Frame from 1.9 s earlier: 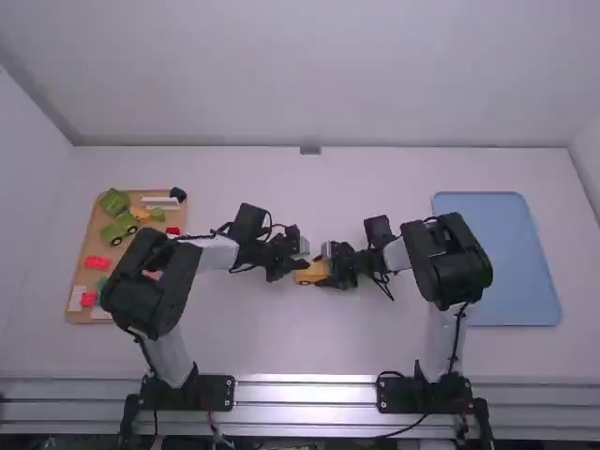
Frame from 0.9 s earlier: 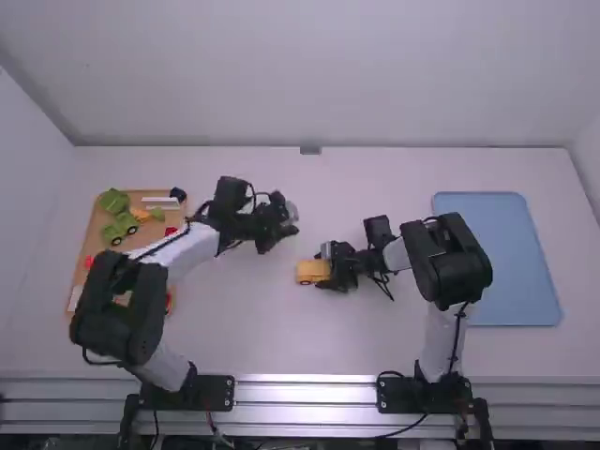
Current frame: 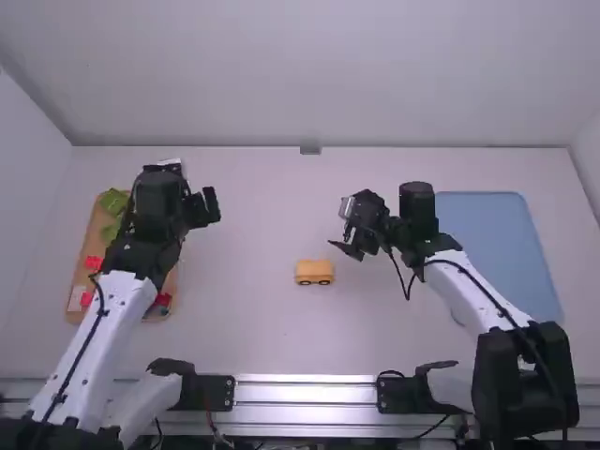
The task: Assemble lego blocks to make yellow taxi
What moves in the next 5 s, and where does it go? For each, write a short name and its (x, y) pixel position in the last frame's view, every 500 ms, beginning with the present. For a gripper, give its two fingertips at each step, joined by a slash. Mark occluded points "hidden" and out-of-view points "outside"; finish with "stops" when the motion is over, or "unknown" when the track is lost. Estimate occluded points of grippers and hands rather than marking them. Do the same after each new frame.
robot's left gripper: (162, 201)/(206, 192) (112, 218)/(156, 196) (94, 231)/(139, 205) (65, 225)/(101, 194) (111, 184)/(141, 163) (135, 201)/(151, 190) (133, 219)/(144, 209) (139, 222)/(148, 213) (141, 217)/(146, 212) (143, 218)/(147, 214) (146, 173)/(153, 170)
robot's right gripper: (328, 238)/(341, 199) (313, 213)/(329, 173) (309, 197)/(317, 160) (310, 195)/(318, 157) (309, 195)/(319, 158) (314, 190)/(328, 156) (316, 190)/(331, 156) (316, 190)/(331, 156) (316, 190)/(332, 156) (316, 187)/(332, 154) (307, 169)/(326, 142)

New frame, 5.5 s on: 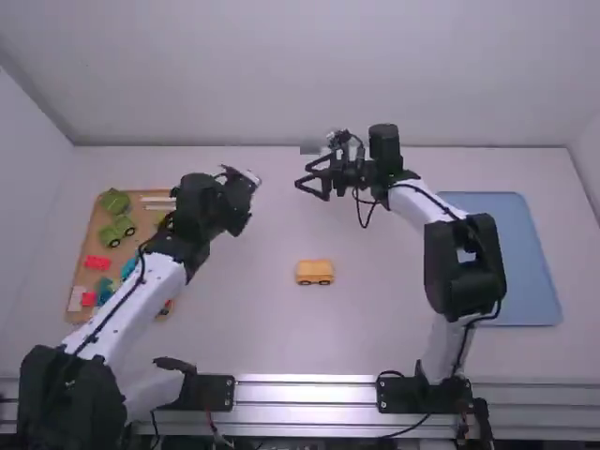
yellow roof block: hidden hidden hidden hidden hidden (277, 194) (284, 195) (285, 206) (288, 216) (296, 222) (301, 225)
robot's left gripper: (243, 191)/(249, 195) (264, 198)/(270, 203) (274, 202)/(279, 207) (274, 197)/(280, 202) (275, 191)/(281, 195) (275, 190)/(282, 194) (271, 183)/(302, 204) (264, 187)/(276, 213) (275, 202)/(276, 227) (295, 212)/(298, 241) (304, 214)/(306, 243)
robot's right gripper: (296, 184)/(305, 168) (278, 204)/(282, 189) (275, 208)/(281, 197) (275, 200)/(281, 188) (274, 191)/(278, 182) (274, 190)/(277, 184) (279, 190)/(280, 184) (292, 194)/(290, 186) (298, 216)/(298, 206) (301, 220)/(300, 208) (299, 229)/(297, 216)

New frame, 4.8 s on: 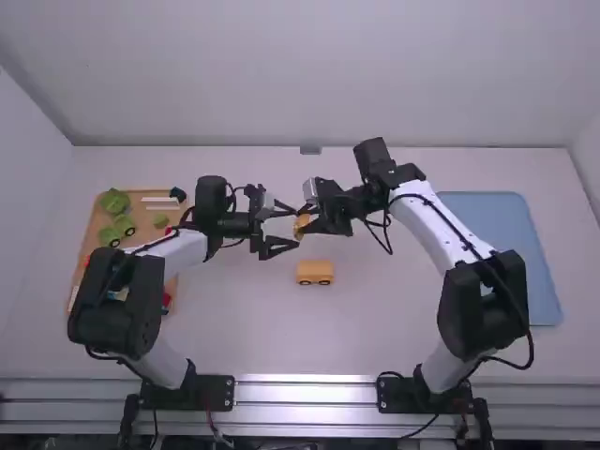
yellow roof block: (301, 226) (302, 224) (302, 223) (303, 221) (302, 222) (292, 225) (270, 238) (272, 258) (273, 278) stops
robot's left gripper: (296, 211)/(300, 243) (304, 216)/(306, 238) (302, 216)/(302, 237) (305, 224)/(305, 232) (304, 222)/(305, 232) (291, 229)/(295, 236) (259, 242)/(261, 252) (266, 264)/(266, 275) (268, 259)/(268, 293) (266, 244)/(267, 279) (265, 245)/(269, 280)
robot's right gripper: (300, 228)/(297, 216) (299, 229)/(297, 216) (300, 229)/(298, 216) (300, 228)/(298, 216) (303, 240)/(296, 199) (321, 174)/(339, 143) (309, 183)/(337, 161) (316, 180)/(344, 159) (313, 181)/(341, 160) (324, 180)/(353, 161) (322, 202)/(344, 176)

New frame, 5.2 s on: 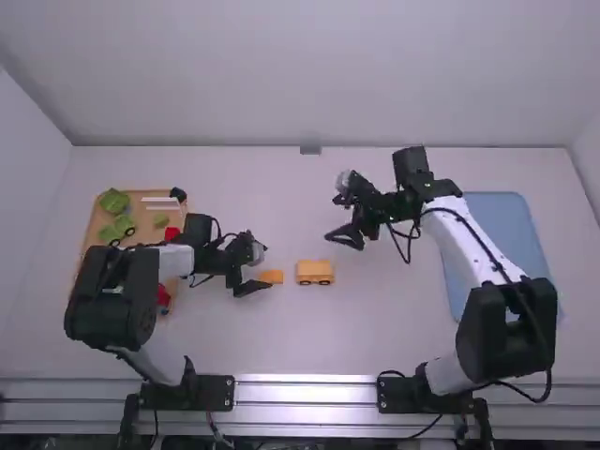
yellow roof block: (270, 277) (270, 276) (270, 275) (271, 274) (279, 269) (293, 262) (301, 262) (308, 262) (311, 263) stops
robot's left gripper: (268, 249)/(272, 285) (269, 256)/(273, 287) (270, 265)/(272, 283) (269, 272)/(270, 281) (269, 260)/(271, 270) (290, 258)/(291, 268) (300, 258)/(300, 269) (305, 255)/(306, 265) (309, 260)/(309, 270) stops
robot's right gripper: (326, 237)/(333, 202) (330, 269)/(327, 228) (331, 261)/(333, 221) (331, 260)/(333, 220) (332, 268)/(336, 230) (325, 288)/(329, 251) (322, 282)/(324, 248) (317, 287)/(317, 261) stops

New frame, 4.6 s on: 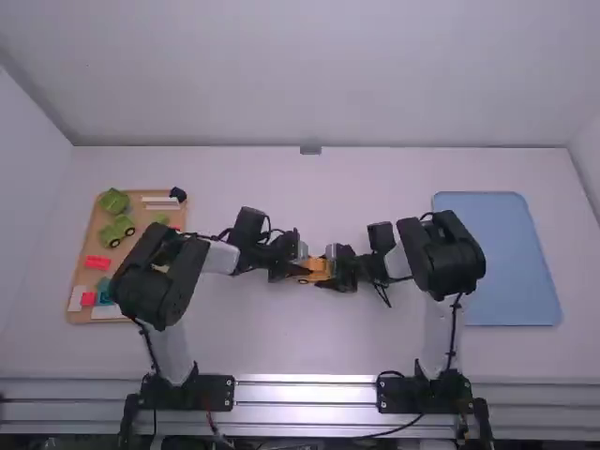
yellow wheeled car base: (313, 271) (312, 272) (314, 272) (311, 272) (332, 248) (422, 216) (496, 235) (486, 264) stops
yellow roof block: (313, 264) (312, 266) (315, 267) (310, 266) (334, 241) (423, 213) (500, 217) hidden (490, 259) stops
robot's left gripper: (312, 261)/(312, 271) (312, 264)/(311, 274) (314, 264)/(314, 275) (303, 253)/(302, 286) (256, 209)/(274, 237) (213, 212)/(247, 216) (211, 209)/(245, 207) (212, 220)/(246, 220) (252, 192)/(288, 203) (239, 183)/(273, 193) (192, 183)/(219, 185)
robot's right gripper: (315, 283)/(315, 262) (314, 284)/(314, 263) (316, 283)/(316, 262) (312, 283)/(312, 263) (315, 266)/(317, 246) (421, 217)/(444, 209) (483, 249)/(506, 257) (468, 239)/(508, 251) (374, 200)/(414, 188) (370, 188)/(409, 180) (412, 185)/(441, 184)

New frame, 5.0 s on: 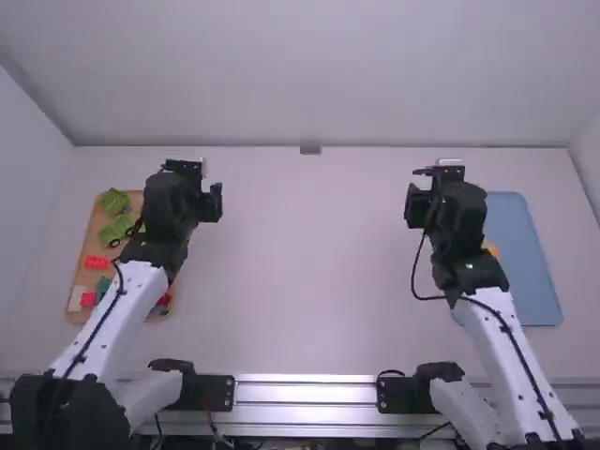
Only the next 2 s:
robot's left gripper: (192, 183)/(219, 185) (190, 226)/(202, 226) (199, 261)/(199, 261) (198, 266)/(198, 266) (193, 258)/(193, 258)
robot's right gripper: (412, 185)/(441, 184) (431, 220)/(442, 220) (429, 253)/(429, 253) (426, 262)/(426, 262) (431, 257)/(431, 257)

